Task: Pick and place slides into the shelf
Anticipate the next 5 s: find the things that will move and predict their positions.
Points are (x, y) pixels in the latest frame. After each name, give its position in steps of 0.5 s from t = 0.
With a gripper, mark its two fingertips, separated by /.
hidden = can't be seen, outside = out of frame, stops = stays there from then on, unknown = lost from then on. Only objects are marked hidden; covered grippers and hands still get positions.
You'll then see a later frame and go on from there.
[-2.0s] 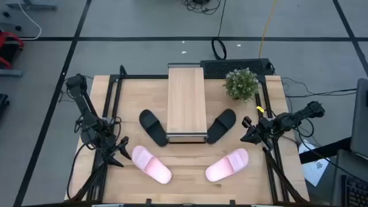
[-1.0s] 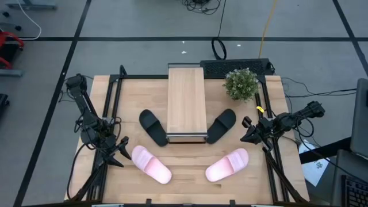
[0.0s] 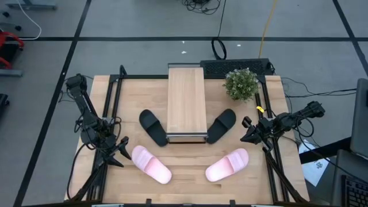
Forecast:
robot's left gripper: (130, 161)/(123, 168) (130, 161)/(123, 168) (131, 160)/(125, 168) (133, 156)/(128, 164) (133, 145)/(127, 152) (135, 138)/(131, 144) (140, 128)/(141, 136) (149, 128)/(152, 136) (148, 125)/(151, 132) (136, 114)/(141, 120) (143, 116)/(146, 120)
robot's right gripper: (239, 142)/(239, 142) (242, 138)/(242, 138) (265, 109)/(265, 109) (272, 105)/(272, 105) (273, 109)/(273, 109) (266, 112)/(266, 112) (263, 113)/(263, 113) (263, 114)/(263, 114) (259, 116)/(259, 115) stops

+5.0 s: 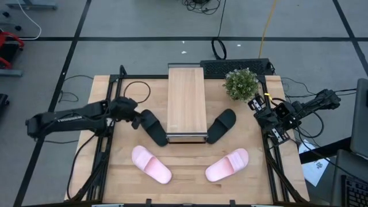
black slide sandal: (154, 128) (154, 128) (154, 128) (154, 128) (155, 128) (147, 119) (132, 83) (159, 89) (177, 98) (180, 113) (184, 118)
robot's left gripper: (143, 116)/(146, 120) (143, 115)/(146, 118) (145, 118)/(148, 120) (146, 121)/(148, 123) (149, 121)/(149, 122) (141, 112)/(141, 112) (125, 82)/(125, 82) (146, 81)/(146, 81) (169, 101)/(169, 101) (170, 113)/(170, 113) (175, 118)/(175, 118)
robot's right gripper: (257, 117)/(257, 117) (257, 117)/(257, 117) (257, 117)/(257, 117) (257, 117)/(257, 117) (257, 117)/(257, 117) (257, 117)/(257, 117) (256, 118)/(256, 118) (252, 110)/(252, 110) (256, 99)/(256, 99) (250, 90)/(250, 90) (248, 86)/(248, 86)

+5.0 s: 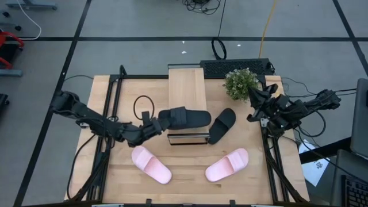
robot's left gripper: (175, 118)/(175, 118) (178, 121)/(178, 121) (178, 123)/(178, 123) (178, 121)/(178, 121) (179, 122)/(180, 122) (179, 124)/(180, 124) (179, 125)/(179, 124) (178, 126)/(179, 124) (174, 123)/(175, 122) (176, 125)/(177, 124) (177, 126)/(179, 125)

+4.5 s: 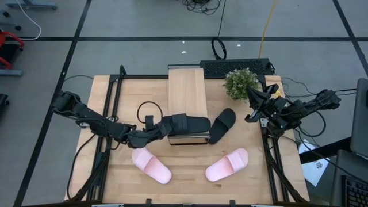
robot's left gripper: (176, 125)/(177, 124) (177, 126)/(179, 125) (177, 128)/(179, 127) (177, 129)/(178, 128) (174, 128)/(176, 128) (162, 122)/(163, 121) (153, 117)/(155, 117) stops
robot's right gripper: (247, 87)/(247, 87) (247, 87)/(247, 87) (247, 87)/(247, 87) (247, 87)/(247, 87) (247, 87)/(247, 87) (247, 87)/(247, 86) (246, 104)/(246, 104) (241, 121)/(241, 121) (236, 130)/(236, 130) (236, 124)/(236, 124) (234, 126)/(234, 126)

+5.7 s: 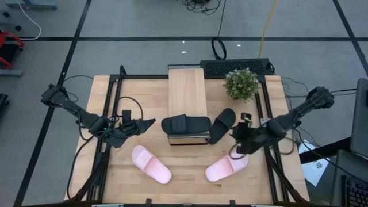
robot's right gripper: (229, 134)/(230, 129) (224, 132)/(226, 125) (223, 130)/(226, 124) (226, 130)/(229, 125) (228, 130)/(232, 126) (230, 129)/(232, 127) (230, 128)/(230, 128) (230, 135)/(232, 132) (221, 130)/(224, 127) (220, 132)/(222, 129) (218, 132)/(220, 129)

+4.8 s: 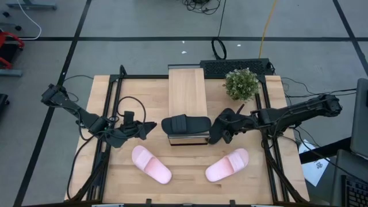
robot's right gripper: (218, 132)/(220, 130) (223, 126)/(225, 123) (228, 126)/(230, 122) (226, 130)/(228, 126) (222, 133)/(223, 129) (223, 131)/(225, 127) (224, 130)/(226, 127) (225, 127)/(227, 123) (224, 126)/(226, 123) (224, 128)/(226, 124) (228, 126)/(230, 123)

